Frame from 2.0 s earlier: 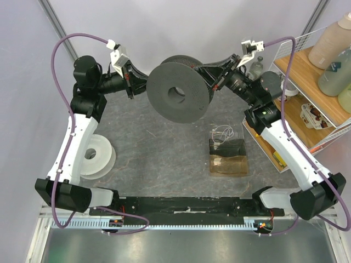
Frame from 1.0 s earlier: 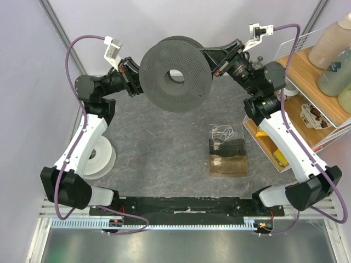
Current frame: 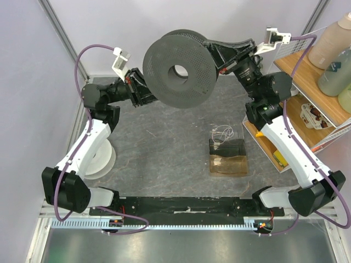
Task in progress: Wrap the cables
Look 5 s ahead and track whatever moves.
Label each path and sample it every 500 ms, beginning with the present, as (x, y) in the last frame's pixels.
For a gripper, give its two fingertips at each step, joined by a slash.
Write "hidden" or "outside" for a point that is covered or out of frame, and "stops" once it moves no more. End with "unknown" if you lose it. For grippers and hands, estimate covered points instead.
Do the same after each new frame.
dark grey spool: (180, 68) (186, 63) (185, 73) (186, 70) (185, 57) (180, 50) (178, 47) (176, 44) (175, 42) (180, 72) (180, 101)
thin red wire: hidden (173, 108) hidden (178, 138) hidden (185, 113) (179, 107) (173, 102) (169, 102) (183, 110) (182, 109)
robot's left gripper: (168, 93)/(168, 93) (157, 98)/(157, 101) (150, 102)/(150, 107) (141, 97)/(145, 112) (146, 100)/(150, 115) (173, 109)/(173, 125) (162, 98)/(167, 112) (171, 102)/(174, 114) (178, 115)/(178, 115) (189, 126)/(189, 126) (186, 114)/(186, 114)
robot's right gripper: (205, 40)/(205, 40) (211, 37)/(211, 37) (206, 49)/(206, 49) (206, 45)/(206, 45) (214, 23)/(214, 23) (211, 18)/(211, 18) (206, 14)/(206, 14) (203, 16)/(203, 16) (200, 17)/(200, 17) (187, 52)/(187, 52) (182, 85)/(182, 85)

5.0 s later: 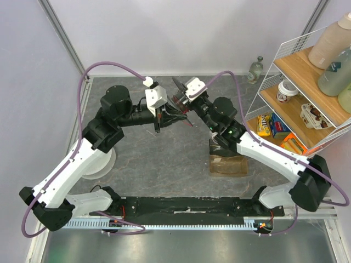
dark grey spool: (180, 101) (188, 102) (187, 107) (184, 96) (179, 99) (168, 102) (163, 111) (161, 114) (160, 114) (160, 113) (157, 112)
thin red wire: (183, 110) (178, 96) (173, 99) hidden hidden hidden (152, 131) stops
robot's left gripper: (187, 116)/(187, 116) (163, 89)/(163, 89) (155, 95)/(155, 95) (158, 102)/(158, 102) (160, 110)/(160, 110) (157, 117)/(157, 117) (154, 124)/(154, 124) (152, 127)/(152, 127) stops
robot's right gripper: (181, 84)/(181, 84) (189, 89)/(189, 89) (192, 87)/(192, 87) (196, 69)/(196, 69) (193, 74)/(193, 74) (181, 85)/(181, 85) (174, 100)/(174, 100) (172, 106)/(172, 106) (175, 111)/(177, 112) (175, 108)/(181, 111) (180, 108)/(187, 111)

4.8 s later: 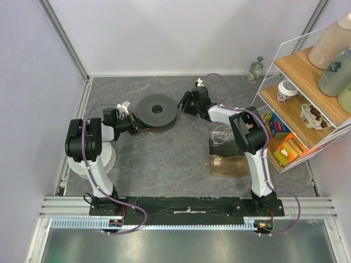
dark grey spool: (157, 112) (158, 113) (162, 111) (159, 111) (157, 111) (157, 112) (158, 113) (159, 113) (162, 111) stops
thin red wire: (151, 129) (153, 130) (158, 128) (156, 128) (154, 128) (154, 128) hidden hidden hidden (159, 124) hidden
robot's left gripper: (151, 127)/(151, 127) (151, 129)/(151, 129) (157, 126)/(157, 126) (157, 127)/(157, 127) (155, 126)/(155, 126) (155, 125)/(155, 125) (155, 125)/(155, 125) (155, 123)/(155, 123) (160, 121)/(160, 121) (160, 124)/(160, 122) (156, 127)/(157, 123)
robot's right gripper: (177, 108)/(185, 111) (181, 107)/(188, 110) (176, 105)/(182, 108) (177, 110)/(177, 110) (179, 109)/(186, 111) (172, 97)/(179, 99) (169, 104)/(171, 106) (177, 111)/(177, 111) (177, 106)/(177, 106) (179, 107)/(179, 107) (180, 107)/(180, 107)

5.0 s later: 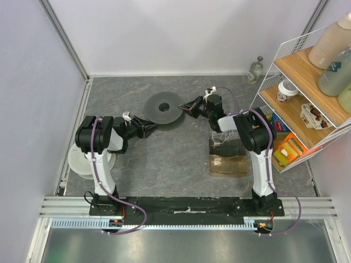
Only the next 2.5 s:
robot's left gripper: (157, 127)/(157, 123) (155, 127)/(156, 122) (154, 128)/(155, 121) (151, 126)/(152, 118) (144, 117)/(149, 110) (117, 84)/(132, 80)
robot's right gripper: (180, 107)/(180, 107) (180, 107)/(180, 107) (182, 108)/(186, 114) (184, 105)/(191, 114) (188, 95)/(199, 102) (196, 91)/(210, 91)

